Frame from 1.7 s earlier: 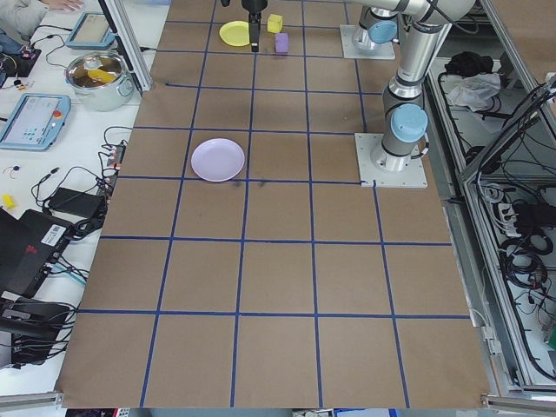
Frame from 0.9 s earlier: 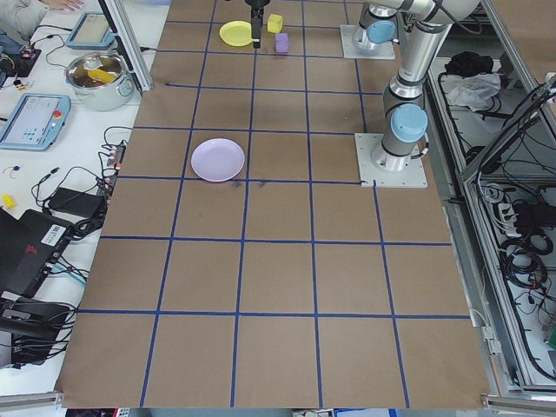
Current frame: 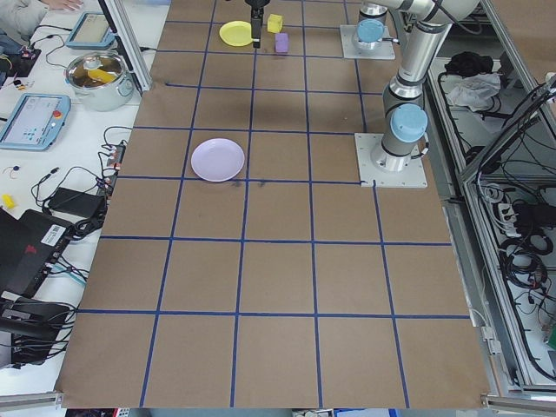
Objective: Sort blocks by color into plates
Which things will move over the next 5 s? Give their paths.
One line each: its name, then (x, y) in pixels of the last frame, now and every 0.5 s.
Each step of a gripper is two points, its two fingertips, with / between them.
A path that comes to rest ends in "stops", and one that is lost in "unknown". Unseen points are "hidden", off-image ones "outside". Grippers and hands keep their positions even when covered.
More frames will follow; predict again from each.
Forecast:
yellow block: (275, 23) (275, 23) (275, 23) (274, 23) (271, 19) (259, 16) (242, 15) (240, 23) (239, 30) stops
right gripper: outside outside outside (270, 25)/(273, 21) (267, 20)/(269, 15) (255, 16)/(258, 12) (240, 15)/(242, 11) (245, 17)/(248, 12) (251, 18)/(253, 14) (260, 25)/(263, 21) (272, 35)/(274, 31)

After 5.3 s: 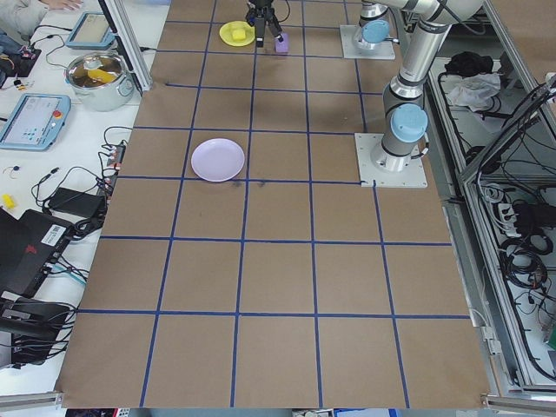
purple block: (281, 43) (280, 41) (278, 39) (275, 41) (270, 55) (272, 76) (275, 97) (274, 99) stops
left gripper: (260, 47)/(260, 40) (260, 47)/(260, 40) (261, 48)/(261, 41) (262, 48)/(262, 41) (263, 49)/(263, 42) (263, 49)/(263, 42) (263, 49)/(263, 42) (262, 49)/(262, 42) (261, 49)/(261, 42) (262, 62)/(260, 56) (263, 79)/(260, 72)
right gripper: (280, 42)/(281, 36) (278, 40)/(280, 35) (277, 39)/(278, 34) (274, 41)/(276, 37) (270, 55)/(272, 50) (272, 76)/(274, 70) (274, 94)/(277, 87) (261, 64)/(264, 57) (249, 33)/(251, 28) outside outside

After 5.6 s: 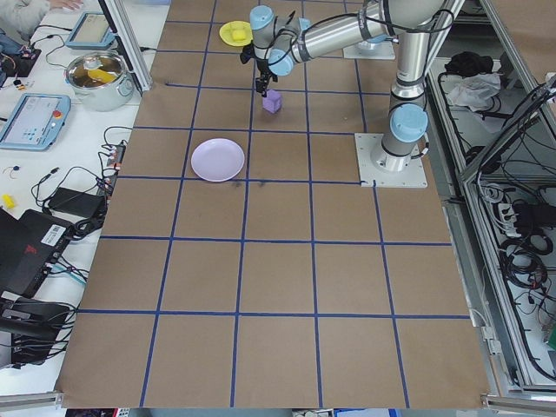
purple block: (272, 101) (272, 101) (272, 101) (272, 101) (272, 101) (264, 101) (255, 102) (246, 102) (234, 122) (223, 144) (216, 154)
left gripper: (264, 96)/(260, 90) (265, 98)/(261, 92) (265, 98)/(261, 92) (266, 100)/(261, 94) (267, 103)/(262, 97) (261, 104)/(256, 98) (253, 104)/(248, 98) (245, 105)/(239, 98) (233, 125)/(228, 118) (221, 148)/(216, 141) (214, 158)/(209, 151)

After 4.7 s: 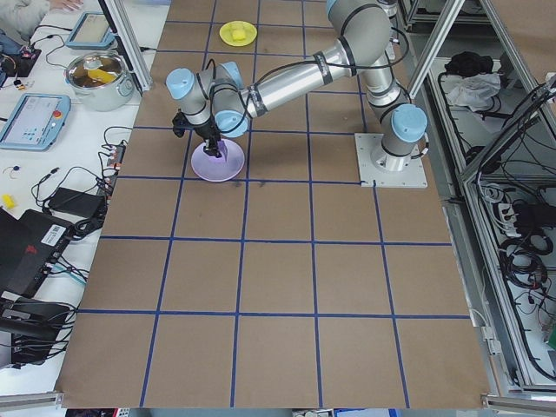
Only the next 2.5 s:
left gripper: (216, 156)/(211, 149) (213, 159)/(208, 152) (211, 155)/(207, 148) (211, 143)/(206, 136) (225, 106)/(222, 99) (242, 64)/(241, 57)

